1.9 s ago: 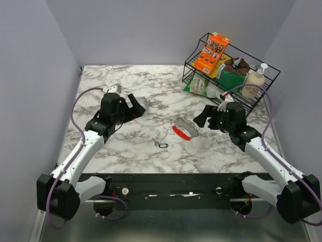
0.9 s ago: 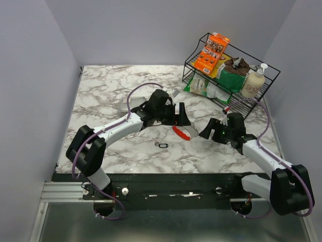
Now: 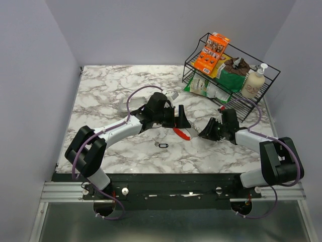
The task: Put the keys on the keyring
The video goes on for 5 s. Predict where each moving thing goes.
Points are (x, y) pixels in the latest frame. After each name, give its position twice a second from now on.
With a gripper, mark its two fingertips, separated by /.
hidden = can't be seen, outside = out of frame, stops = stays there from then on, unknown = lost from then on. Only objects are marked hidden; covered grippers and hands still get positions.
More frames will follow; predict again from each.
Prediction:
metal key organizer with red handle and rings: (186, 128) (187, 128) (185, 129) (186, 126) (190, 125) (190, 134) (182, 135) (177, 133) (179, 132) (182, 135) (180, 135)
robot's left gripper: (179, 126)/(190, 126) (179, 126)/(191, 126) (179, 122)/(190, 123) (174, 109)/(186, 113) (169, 106)/(180, 117) (173, 116)/(177, 132) (175, 117)/(176, 131) (177, 115)/(178, 123) (180, 119)/(180, 124) (183, 121)/(183, 124) (183, 125)/(183, 126)
robot's right gripper: (199, 134)/(203, 136) (200, 133)/(200, 133) (199, 132)/(199, 132) (199, 120)/(199, 120) (196, 111)/(196, 111) (187, 120)/(187, 120) (185, 122)/(185, 122) stops

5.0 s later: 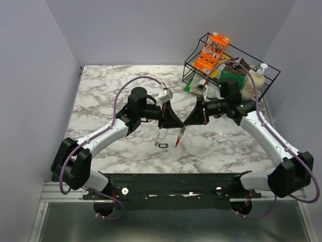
metal key organizer with red handle and rings: (180, 135) (179, 134) (179, 139) (179, 143) (173, 133) (169, 127) (167, 125) (167, 126) (168, 126) stops
robot's left gripper: (184, 125)/(184, 125) (184, 125)/(184, 125) (181, 129)/(181, 129) (178, 131)/(178, 131) (173, 122)/(173, 122) (167, 115)/(167, 115) (169, 117)/(169, 117) (169, 118)/(169, 118) (171, 118)/(171, 118) (178, 114)/(178, 114) (181, 116)/(181, 116)
robot's right gripper: (184, 123)/(184, 123) (184, 123)/(184, 122) (185, 122)/(188, 112) (185, 124)/(187, 113) (184, 125)/(188, 115) (182, 119)/(189, 114) (184, 115)/(194, 110) (183, 115)/(192, 113) (181, 116)/(190, 115) (183, 114)/(192, 115) (183, 114)/(193, 116)

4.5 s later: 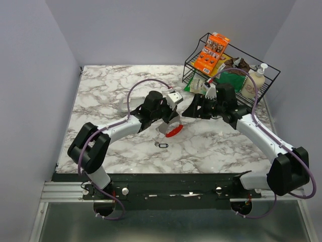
metal key organizer with red handle and rings: (170, 126) (171, 126) (171, 126) (172, 127) (172, 127) (171, 127) (170, 128) (169, 129) (175, 130) stops
robot's left gripper: (178, 114)/(178, 114) (181, 116)/(181, 116) (180, 106)/(186, 112) (157, 113)/(165, 117) (154, 119)/(162, 121) (155, 120)/(163, 121) (160, 118)/(167, 119) (164, 123)/(171, 124) (168, 131)/(175, 132) (162, 125)/(169, 127) (162, 116)/(169, 118)
robot's right gripper: (182, 114)/(192, 115) (183, 114)/(193, 116) (184, 114)/(194, 116) (183, 117)/(194, 120) (182, 121)/(192, 124) (179, 123)/(189, 126) (177, 127)/(185, 133) (173, 120)/(181, 127) (171, 110)/(178, 116) (177, 114)/(186, 119) (179, 128)/(188, 133)

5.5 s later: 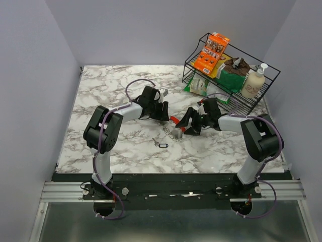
metal key organizer with red handle and rings: (174, 129) (171, 128) (177, 131) (179, 131) (180, 131) (178, 132) (177, 132) (177, 132) (178, 130) (180, 128) (180, 128)
robot's left gripper: (162, 118)/(169, 120) (159, 124)/(166, 126) (164, 132)/(170, 133) (172, 135)/(178, 136) (177, 133)/(182, 134) (166, 127)/(171, 127) (166, 127)/(171, 127) (165, 128)/(170, 128) (165, 128)/(170, 128) (165, 118)/(170, 120) (166, 107)/(171, 111)
robot's right gripper: (176, 126)/(184, 133) (174, 117)/(182, 122) (172, 110)/(181, 115) (181, 111)/(191, 114) (187, 124)/(196, 124) (186, 130)/(191, 130) (186, 134)/(191, 133) (187, 135)/(189, 135) (191, 132)/(191, 132) (191, 121)/(191, 121) (185, 120)/(185, 120)

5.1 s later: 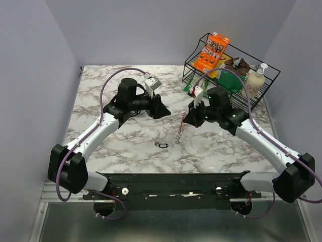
metal key organizer with red handle and rings: (180, 129) (178, 129) (176, 129) (176, 129) (176, 129) (176, 129) (176, 129) (176, 129) (174, 128) (171, 127) (170, 127)
robot's left gripper: (167, 107)/(171, 113) (170, 114)/(172, 119) (173, 117)/(173, 122) (174, 117)/(173, 122) (176, 119)/(175, 124) (176, 120)/(176, 121) (177, 118)/(177, 120) (177, 119)/(177, 119) (175, 118)/(175, 118) (171, 119)/(171, 119) (167, 122)/(167, 122)
robot's right gripper: (184, 120)/(184, 120) (178, 119)/(178, 119) (177, 120)/(177, 120) (177, 120)/(177, 120) (177, 120)/(177, 120) (177, 120)/(177, 120) (177, 120)/(177, 120) (177, 119)/(177, 119) (176, 121)/(177, 117) (177, 124)/(180, 112) (178, 118)/(182, 107)

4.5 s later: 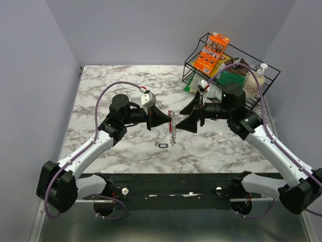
metal key organizer with red handle and rings: (172, 127) (170, 127) (169, 127) (173, 125) (173, 125) (173, 126) (163, 120) (152, 115) (142, 114) (138, 110) (130, 100)
robot's left gripper: (172, 119)/(172, 119) (167, 122)/(167, 122) (166, 122)/(166, 122) (172, 118)/(172, 118) (172, 118)/(172, 118) (173, 117)/(173, 117) (165, 112)/(165, 112) (149, 104)/(149, 104) (136, 104)/(136, 104) (133, 101)/(133, 101) (128, 93)/(128, 93)
robot's right gripper: (176, 125)/(180, 112) (178, 118)/(183, 107) (177, 119)/(180, 108) (177, 121)/(177, 112) (177, 119)/(177, 112) (176, 120)/(176, 114) (178, 120)/(181, 114) (177, 123)/(182, 115) (173, 131)/(180, 124) (160, 141)/(168, 133) (156, 143)/(161, 138)

